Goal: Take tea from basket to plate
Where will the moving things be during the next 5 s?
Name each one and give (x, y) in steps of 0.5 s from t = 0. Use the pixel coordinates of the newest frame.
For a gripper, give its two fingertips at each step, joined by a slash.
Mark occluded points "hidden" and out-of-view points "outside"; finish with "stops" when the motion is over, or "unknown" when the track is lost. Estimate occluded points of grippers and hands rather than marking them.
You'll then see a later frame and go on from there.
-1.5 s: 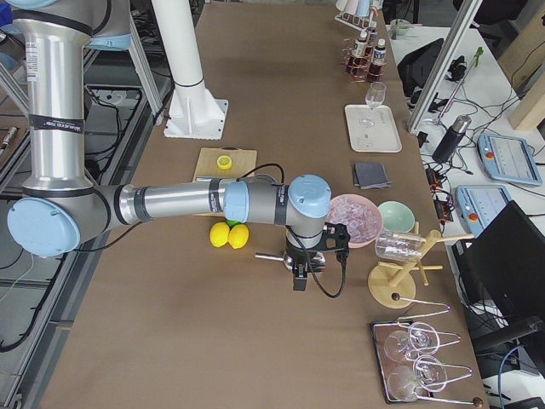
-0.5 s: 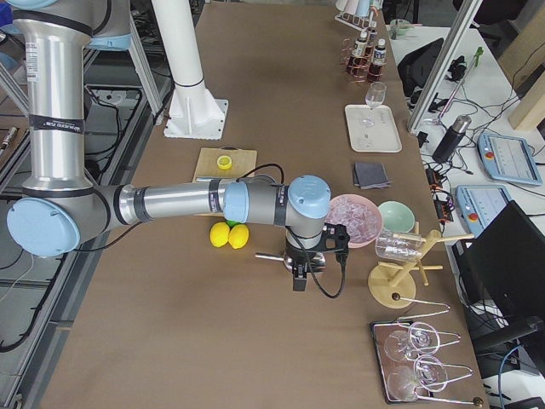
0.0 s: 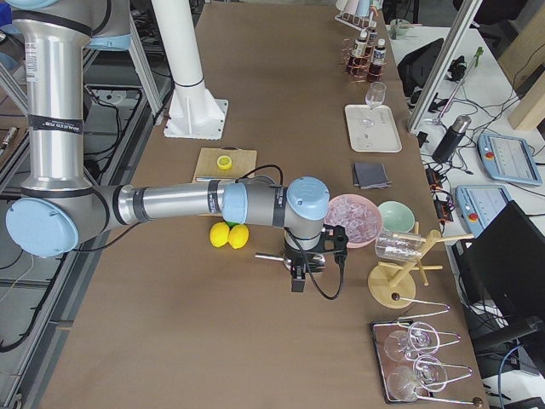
tea bottle with white cap: (377, 60) (377, 60) (377, 60) (377, 60) (377, 60) (375, 55) (373, 50) (366, 47) (350, 48) (333, 58) (315, 80)
copper wire basket: (364, 58) (364, 58) (364, 58) (364, 58) (364, 58) (361, 52) (359, 47) (352, 43) (337, 45) (321, 55) (303, 75)
tea bottle with white cap: (358, 53) (358, 53) (358, 53) (358, 53) (358, 53) (355, 47) (352, 42) (345, 38) (329, 39) (312, 48) (295, 67)
tea bottle with white cap: (369, 43) (369, 43) (369, 43) (369, 43) (369, 43) (367, 38) (365, 33) (360, 29) (346, 31) (331, 40) (315, 59)
robot's left gripper: outside outside outside (382, 2)/(364, 7) (382, 8)/(366, 12) (377, 12)/(371, 13) (378, 1)/(373, 3) outside outside (325, 10)/(320, 10) (307, 36)/(301, 36)

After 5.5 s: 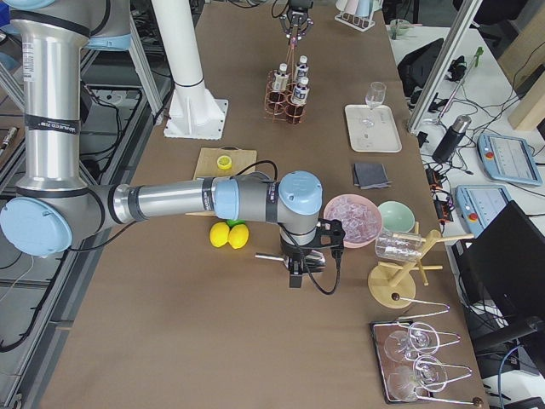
tea bottle with white cap: (298, 101) (297, 107) (296, 112) (296, 116) (296, 115) (296, 114) (296, 114) (296, 114) (296, 113) stops
copper wire basket: (286, 96) (286, 101) (285, 106) stops
tea bottle with white cap: (278, 87) (278, 92) (277, 97) stops
tea bottle with white cap: (299, 79) (299, 84) (299, 89) stops
robot's left gripper: (295, 47)/(290, 47) (292, 54)/(287, 53) (294, 61)/(289, 61) stops
robot's right gripper: (295, 252)/(295, 282) (301, 226)/(300, 254) (315, 186)/(313, 210) (325, 128)/(319, 147) (323, 95)/(315, 110) (313, 89)/(307, 104) (308, 89)/(302, 102) (308, 87)/(303, 97) (308, 88)/(303, 98) (303, 88)/(298, 97) (297, 92)/(293, 99)

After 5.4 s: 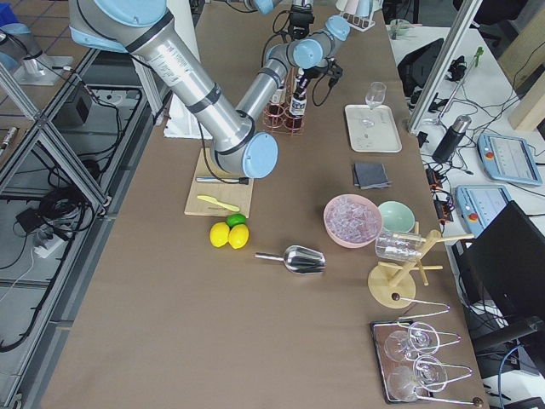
tea bottle with white cap: (297, 107) (316, 103) (335, 99) (352, 105) (368, 118) (376, 126) (373, 126) stops
copper wire basket: (285, 109) (286, 107) (287, 105) (288, 104) (289, 103) (296, 92) (308, 67) (320, 42) (329, 34) (338, 31) (346, 29)
tea bottle with white cap: (277, 101) hidden hidden hidden hidden hidden hidden (316, 29) (322, 27) (331, 24) (339, 22)
tea bottle with white cap: (298, 92) (298, 91) (299, 91) hidden hidden hidden hidden (328, 23) (336, 22) (346, 20) (355, 19)
robot's left gripper: (296, 62)/(291, 61) (298, 61)/(292, 61) (298, 61)/(293, 61) (298, 61)/(293, 61) (298, 58)/(293, 58) (303, 40)/(298, 40) (316, 13)/(311, 13) outside outside outside outside
robot's right gripper: (298, 90)/(296, 96) (309, 78)/(305, 84) (336, 73)/(332, 79) (360, 89)/(358, 95) (377, 105)/(377, 111) (379, 103)/(379, 109) (373, 102)/(374, 107) (372, 100)/(374, 109) (370, 90)/(374, 104) (356, 107)/(362, 123) (323, 158)/(332, 178)

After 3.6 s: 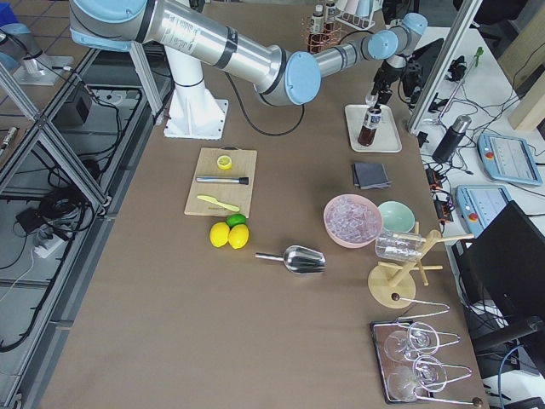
copper wire basket: (323, 36) (331, 33) (340, 31) (347, 31) (350, 35) (354, 40) (355, 44) stops
tea bottle with white cap: (316, 29) (325, 26) (333, 23) (340, 23) (345, 28) (350, 33) (350, 37) stops
tea bottle with white cap: (328, 23) (338, 21) (348, 20) (356, 20) (360, 25) (364, 29) (364, 33) stops
robot's left gripper: outside outside outside outside outside outside outside outside stops
robot's right gripper: (372, 96)/(375, 109) (366, 91)/(371, 106) (350, 116)/(356, 132) (314, 178)/(324, 198) (282, 248)/(290, 275) (276, 273)/(282, 303) (277, 276)/(280, 306) (278, 274)/(276, 304) (281, 277)/(278, 308) (283, 277)/(283, 308) (281, 279)/(277, 311)

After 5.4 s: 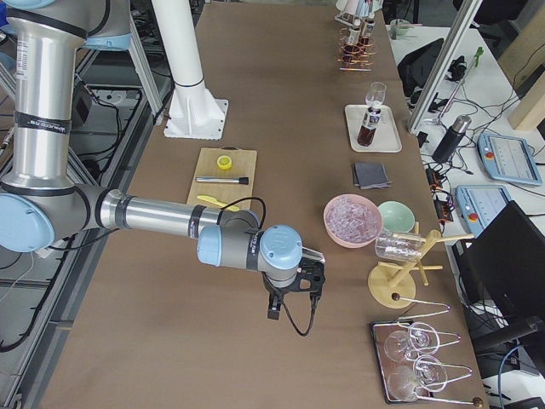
robot's left gripper: (370, 1)/(365, 2) (371, 0)/(364, 2) outside/(359, 1) outside outside outside outside outside stops
robot's right gripper: (281, 279)/(275, 310) (285, 273)/(282, 304) (284, 270)/(283, 301) (285, 268)/(284, 299) (285, 268)/(284, 299) (283, 268)/(281, 299) (280, 262)/(277, 293) stops

